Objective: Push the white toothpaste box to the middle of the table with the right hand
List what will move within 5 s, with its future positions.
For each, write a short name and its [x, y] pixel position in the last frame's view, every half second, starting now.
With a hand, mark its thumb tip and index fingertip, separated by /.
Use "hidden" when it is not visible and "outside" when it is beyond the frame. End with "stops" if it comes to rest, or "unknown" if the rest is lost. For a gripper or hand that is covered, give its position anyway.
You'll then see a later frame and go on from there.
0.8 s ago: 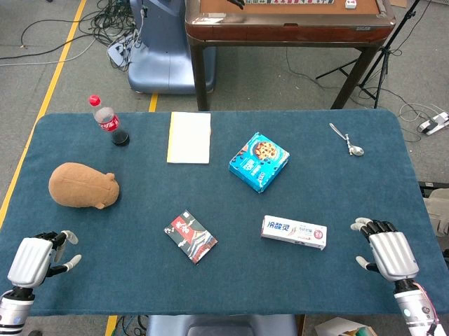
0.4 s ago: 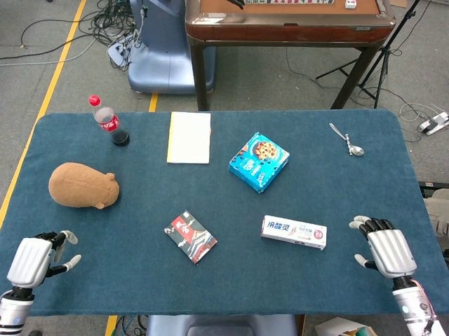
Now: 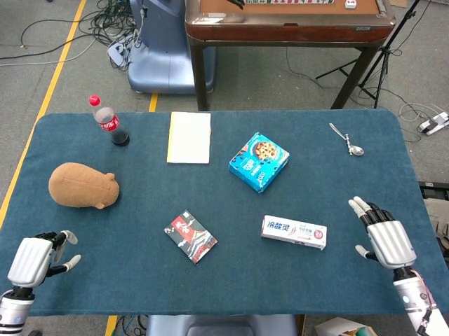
white toothpaste box: [294, 232] [294, 232] [294, 232] [292, 232] [282, 230] [267, 226] [252, 220] [240, 214] [233, 209] stops
left robot hand: [80, 256]/[76, 242] [81, 257]/[77, 243] [81, 257]/[77, 243] [81, 257]/[77, 243] [79, 256]/[75, 242] [76, 254]/[71, 241] [70, 252]/[65, 238] [66, 250]/[60, 236] [64, 249]/[58, 236] [65, 250]/[59, 236] [71, 249]/[66, 235]
right robot hand: [356, 246]/[349, 201] [346, 238]/[335, 195] [337, 238]/[323, 198] [327, 242]/[308, 203] [313, 243]/[293, 206] [296, 239]/[276, 204] [279, 237]/[256, 203] [263, 233]/[241, 199] [255, 230]/[234, 196] [263, 233]/[241, 197] [323, 237]/[308, 194]

